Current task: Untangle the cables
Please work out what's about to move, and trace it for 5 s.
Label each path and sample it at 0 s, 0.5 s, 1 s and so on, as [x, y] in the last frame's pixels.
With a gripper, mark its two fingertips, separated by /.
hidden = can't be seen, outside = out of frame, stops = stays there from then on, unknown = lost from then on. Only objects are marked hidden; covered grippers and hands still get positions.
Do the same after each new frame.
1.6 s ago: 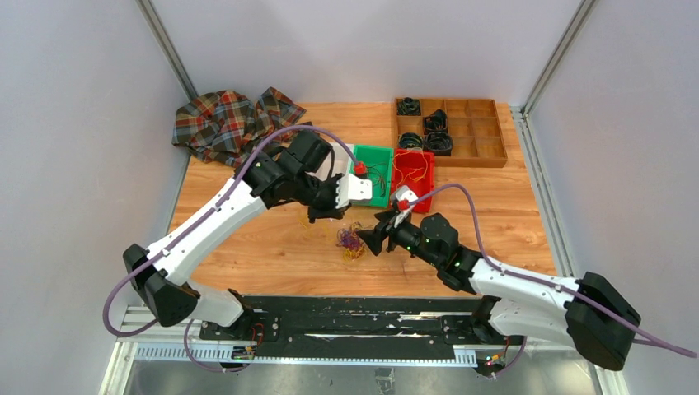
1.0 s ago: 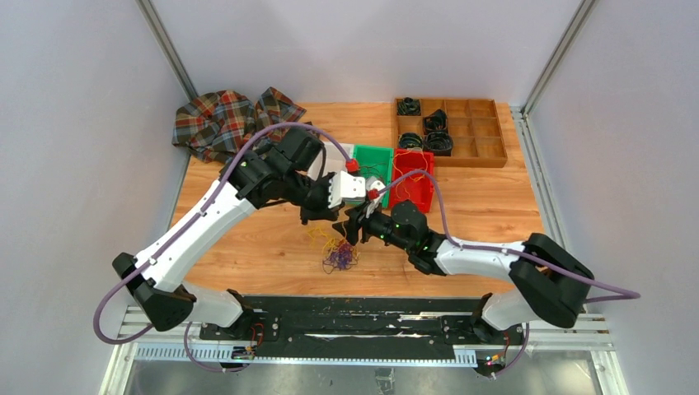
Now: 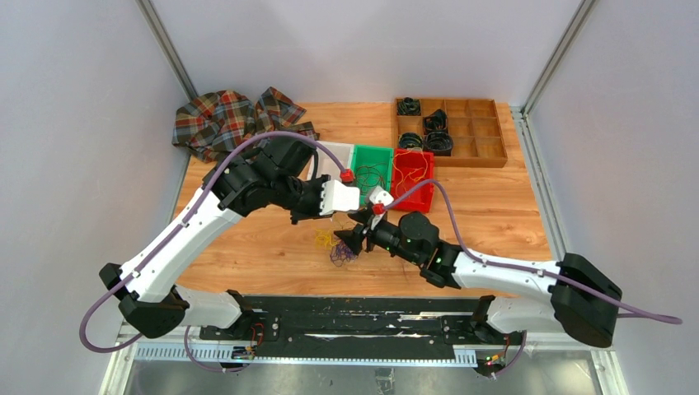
yellow cable: [327, 238] [323, 234] [312, 215] [295, 177] [311, 217] [310, 210] [307, 206] [352, 179] [396, 158] [412, 167] [411, 178]
yellow cable: [339, 245] [345, 244] [351, 242] stops
thin red cable: [343, 249] [346, 246] [350, 244] [355, 242] stops
robot's left gripper: [329, 214]/[329, 214] [331, 215]/[331, 215] [313, 183]/[313, 184] [284, 140]/[284, 141] [299, 177]/[299, 178] [298, 187]/[298, 188] [301, 192]/[301, 192] [302, 160]/[297, 204] [294, 145]/[302, 188] [286, 147]/[298, 191] [282, 148]/[295, 191]
robot's right gripper: [335, 231]/[347, 215] [325, 225]/[335, 214] [349, 242]/[359, 233] [354, 240]/[370, 227] [336, 208]/[355, 181] [312, 225]/[322, 192] [285, 221]/[292, 199] [325, 166]/[326, 165] [398, 128]/[399, 128] [415, 140]/[416, 140] [416, 163]/[423, 161]

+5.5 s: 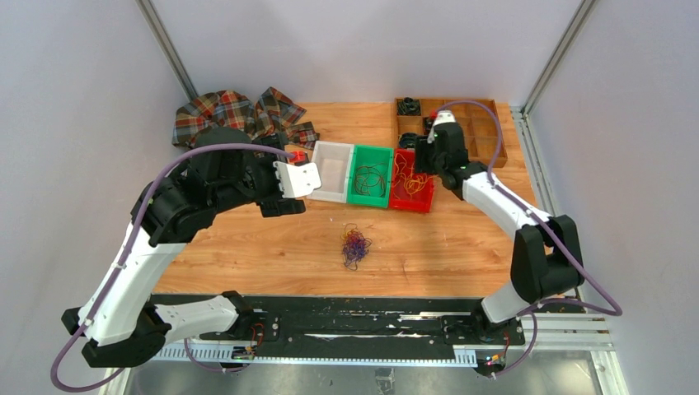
robot's left gripper: [283, 148]/[295, 191] [285, 151]/[297, 193] [285, 151]/[296, 194] [285, 151]/[297, 194] [286, 152]/[297, 195] [287, 157]/[297, 199] [290, 162]/[299, 204] [292, 177]/[302, 215] [309, 207]/[320, 237] [329, 221]/[338, 241] [346, 226]/[352, 241]
robot's right gripper: [417, 161]/[435, 160] [441, 168]/[454, 175] [435, 169]/[441, 174] [443, 163]/[443, 164] [423, 158]/[423, 158] [407, 173]/[408, 173] [407, 164]/[421, 160] [404, 166]/[423, 161] [355, 234]/[365, 227] [370, 251]/[374, 248] [372, 252]/[375, 250]

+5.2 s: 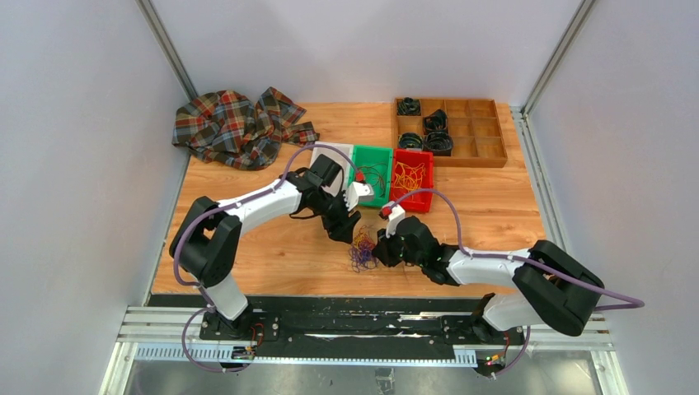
purple cable bundle: [363, 255] [366, 254] [370, 253] [371, 250] [370, 245] [369, 242] [369, 242] [368, 240] [374, 239] stops
yellow cable: [362, 240] [356, 232] [350, 224] [342, 221] [327, 222] [318, 223] [314, 218] [304, 198] [279, 161] [290, 182] [301, 204]
thin red cable: [363, 243] [364, 241] [364, 238] [362, 236] [355, 234] [352, 233] [348, 229] [341, 221] [346, 234] stops
robot's left gripper: [348, 228]/[352, 242] [354, 236]/[354, 236] [340, 218]/[340, 218] [315, 202]/[315, 202] [310, 210]/[310, 211] [310, 218]/[310, 219] [302, 204]/[302, 205] [285, 182]/[285, 183] [250, 133]/[250, 133] [281, 177]/[281, 177] [295, 198]/[295, 199]
robot's right gripper: [372, 251]/[375, 250] [373, 251]/[374, 250] [376, 248]/[377, 248] [390, 237]/[392, 236] [353, 220]/[368, 206] [320, 217]/[327, 207] [342, 226]/[345, 222] [370, 241]/[371, 240] [379, 250]/[380, 249] [340, 216]/[356, 195] [307, 209]/[320, 181]

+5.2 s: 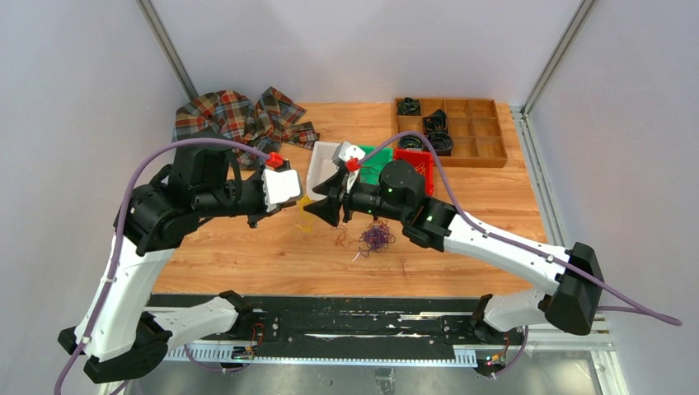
yellow cable: [305, 212] [339, 187] [395, 169] [405, 175] [407, 180] [407, 181] hidden [411, 178] stops
robot's left gripper: [297, 201]/[297, 202] [294, 183]/[302, 211] [287, 171]/[302, 210] [282, 174]/[297, 212] [278, 175]/[295, 214] [278, 175]/[294, 214] [286, 183]/[301, 220] [320, 212]/[326, 242] [353, 229]/[355, 252] [359, 237]/[359, 239] [348, 228]/[348, 228]
robot's right gripper: [304, 206]/[311, 191] [335, 181]/[335, 180] [409, 155]/[410, 155] [419, 169]/[420, 169] [413, 164]/[421, 164] [411, 163]/[420, 163] [376, 178]/[396, 170] [371, 219]/[385, 210] [381, 220]/[399, 213] [389, 216]/[405, 212] [373, 222]/[391, 211]

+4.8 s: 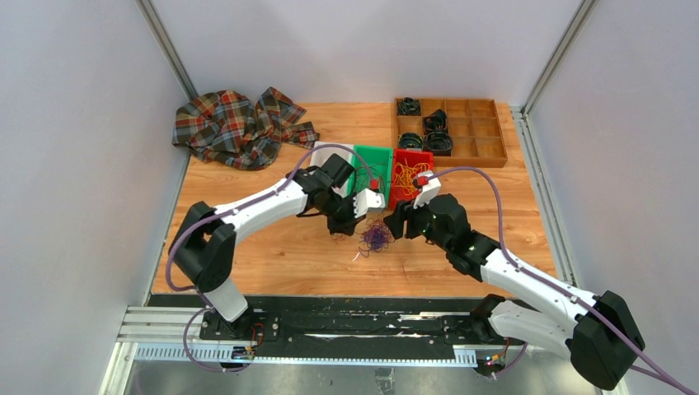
thin red cable: [342, 235] [347, 223] [347, 214] [343, 190] [344, 162] [358, 166] [365, 171] [371, 176] [370, 180] stops
robot's left gripper: [353, 234]/[353, 235] [342, 225]/[342, 226] [333, 209]/[333, 209] [324, 183]/[324, 184] [302, 140]/[302, 141] [331, 165]/[331, 166] [362, 167]/[362, 167] [375, 160]/[375, 160] [368, 162]/[368, 162] [380, 162]/[380, 162] [370, 163]/[371, 164]
robot's right gripper: [385, 218]/[401, 212] [363, 229]/[379, 211] [348, 225]/[360, 208] [342, 222]/[349, 214] [348, 243]/[356, 236] [362, 214]/[377, 202] [400, 201]/[420, 196] [416, 200]/[435, 197] [419, 200]/[437, 198] [430, 206]/[447, 205] [429, 209]/[446, 208]

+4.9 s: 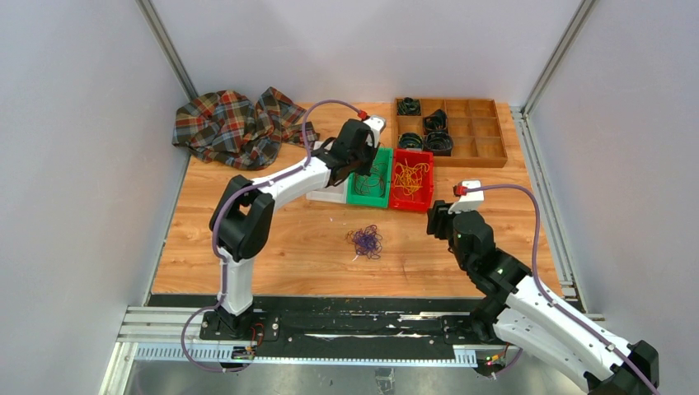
purple cable bundle: [366, 241] [366, 241] [366, 241] [366, 241] [366, 241] [366, 241] [365, 240] [354, 233] [349, 225] [360, 230] [367, 227]
robot's left gripper: [370, 163]/[371, 163] [373, 176]/[373, 177] [368, 169]/[380, 176] [361, 156]/[384, 174] [342, 203]/[354, 227] [350, 229]/[354, 243] [350, 231]/[350, 232] [343, 223]/[344, 224] [342, 227]/[342, 228] [338, 231]/[338, 232] [329, 221]/[329, 221]
robot's right gripper: [430, 208]/[447, 208] [429, 209]/[446, 208] [426, 211]/[443, 210] [419, 214]/[440, 210] [398, 223]/[414, 218] [397, 228]/[408, 224] [392, 229]/[401, 226] [357, 228]/[374, 215] [351, 223]/[361, 215] [381, 223]/[382, 223] [404, 225]/[405, 224]

